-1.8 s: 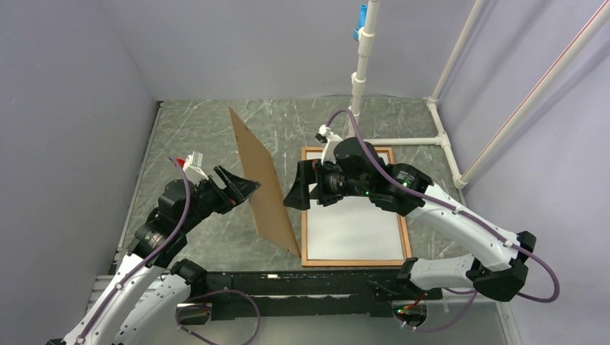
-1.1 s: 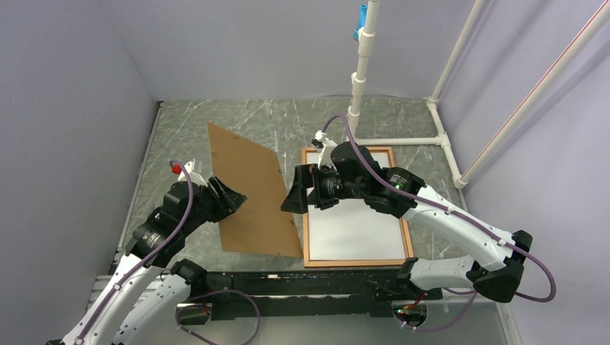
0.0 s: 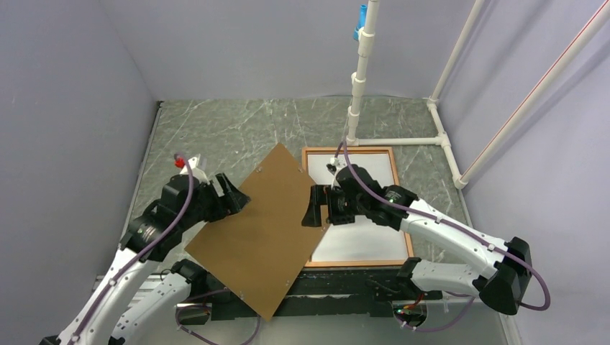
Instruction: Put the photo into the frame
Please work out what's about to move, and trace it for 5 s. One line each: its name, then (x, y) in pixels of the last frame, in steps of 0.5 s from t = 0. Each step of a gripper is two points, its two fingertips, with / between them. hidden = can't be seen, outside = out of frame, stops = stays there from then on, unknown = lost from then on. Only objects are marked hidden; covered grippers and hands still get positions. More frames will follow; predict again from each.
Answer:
brown backing board: (263, 230) (281, 229) (287, 225) (270, 207) (257, 189) (265, 185) (274, 180) (286, 176) (302, 173) (318, 170) (331, 159)
robot's left gripper: (229, 205)/(249, 198) (246, 210)/(263, 207) (262, 207)/(262, 207) (239, 200)/(239, 200) (221, 198)/(221, 198) (230, 192)/(230, 192) (231, 188)/(231, 188) (227, 195)/(237, 186) (211, 198)/(228, 186) (220, 206)/(245, 195) (242, 217)/(265, 208)
robot's right gripper: (303, 222)/(326, 220) (322, 241)/(344, 242) (323, 237)/(345, 239) (326, 221)/(347, 226) (318, 199)/(330, 206) (308, 190)/(315, 196) (319, 182)/(319, 183) (323, 186)/(323, 186) (326, 186)/(326, 186) (348, 176)/(348, 176) (368, 161)/(368, 161)

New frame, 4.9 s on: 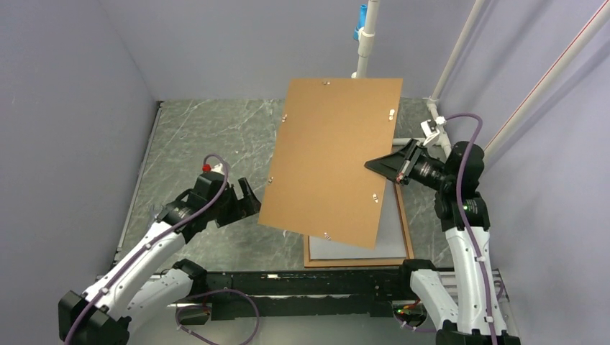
brown backing board: (331, 160) (336, 145) (333, 139) (330, 144) (329, 145) (329, 148) (328, 150) (327, 151) (327, 158) (329, 180) (326, 199)
wooden picture frame with white photo: (355, 206) (355, 206) (355, 206) (355, 206) (341, 207) (317, 207) (303, 208) stops
robot's left gripper: (240, 217)/(263, 207) (262, 220)/(281, 212) (293, 221)/(311, 217) (302, 219)/(312, 218) (295, 218)/(295, 218) (267, 222)/(268, 222) (253, 223)/(253, 223) (255, 221)/(259, 221) (245, 219)/(270, 216) (232, 216)/(252, 207) (237, 221)/(253, 214)
robot's right gripper: (367, 163)/(367, 163) (375, 152)/(375, 152) (376, 150)/(376, 150) (377, 150)/(377, 150) (376, 151)/(376, 151) (375, 152)/(375, 152) (374, 154)/(374, 154) (374, 154)/(374, 155) (371, 159)/(371, 159) (365, 178)/(365, 178) (359, 197)/(359, 197)

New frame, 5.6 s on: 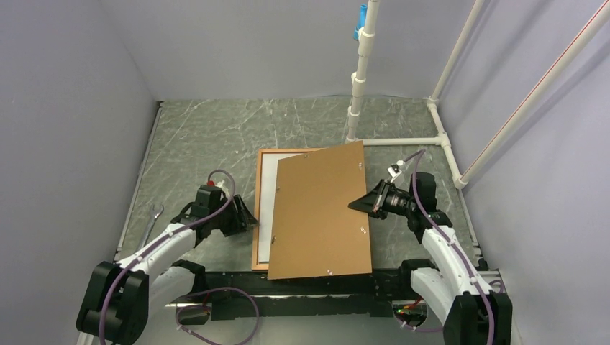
brown backing board: (320, 213) (317, 209) (313, 202) (309, 200) (306, 199) (304, 199) (304, 200) (306, 204) stops
robot's right gripper: (350, 204)/(350, 205) (344, 198)/(345, 199) (341, 190)/(341, 190) (337, 190)/(337, 190) (335, 189)/(335, 189) (331, 189)/(331, 189) (329, 191)/(331, 192) (324, 196)/(335, 203) (322, 201)/(341, 208) (325, 203)/(348, 207) (329, 201)/(353, 204)

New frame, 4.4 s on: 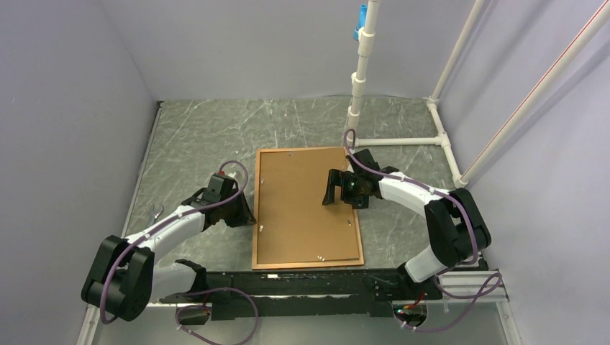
robot's left gripper: (253, 222)/(255, 221) (253, 222)/(255, 221) (243, 226)/(257, 222) (252, 225)/(269, 220) (264, 225)/(281, 223) (260, 231)/(275, 231) (263, 228)/(273, 229) (262, 228)/(272, 228) (252, 224)/(275, 222) (239, 229)/(263, 225) (239, 229)/(262, 225)
robot's right gripper: (324, 203)/(347, 207) (328, 201)/(353, 205) (337, 203)/(362, 207) (340, 217)/(364, 221) (342, 218)/(367, 223) (342, 218)/(367, 223) (342, 218)/(366, 223) (342, 218)/(366, 223) (334, 223)/(358, 225) (336, 225)/(360, 224) (347, 227)/(351, 227)

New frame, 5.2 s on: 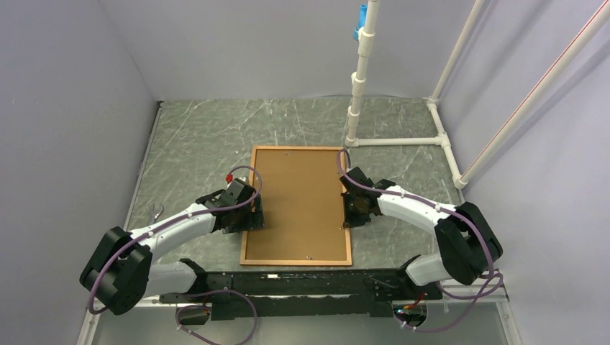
brown backing board: (297, 205) (297, 205) (300, 208) (301, 212) (301, 214) (301, 214) (301, 214) (300, 214) (299, 213) (305, 217) (309, 220)
wooden picture frame with white photo: (297, 205) (297, 205) (300, 208) (301, 212) (301, 214) (301, 214) (301, 214) (300, 214) (299, 213) (305, 217) (309, 220)
robot's left gripper: (239, 229)/(262, 225) (239, 229)/(262, 225) (250, 232)/(271, 230) (248, 245)/(272, 243) (236, 227)/(262, 222) (241, 226)/(265, 221) (244, 224)/(268, 220) (244, 224)/(268, 219) (244, 223)/(269, 219) (255, 228)/(279, 227) (256, 226)/(282, 224)
robot's right gripper: (347, 226)/(348, 226) (336, 226)/(358, 225) (331, 226)/(352, 226) (333, 233)/(357, 234) (336, 206)/(361, 209) (333, 185)/(353, 187) (336, 180)/(348, 181) (344, 179)/(346, 179) (336, 183)/(353, 185) (335, 201)/(355, 205) (338, 204)/(360, 210)

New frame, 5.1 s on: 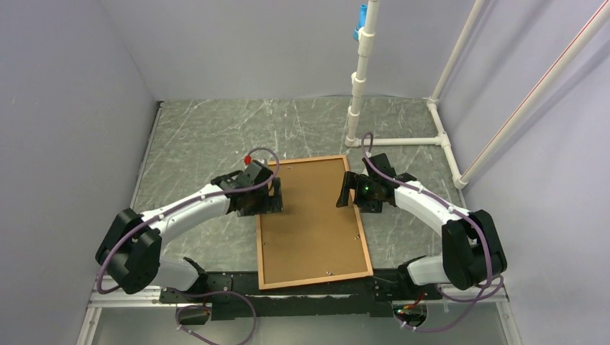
robot's left gripper: (255, 213)/(281, 210) (245, 201)/(269, 196) (252, 194)/(269, 192) (258, 193)/(261, 193) (251, 195)/(263, 193) (250, 192)/(268, 190) (254, 197)/(266, 196) (259, 196)/(259, 196) (252, 199)/(266, 198) (255, 222)/(274, 219) (255, 231)/(273, 228)

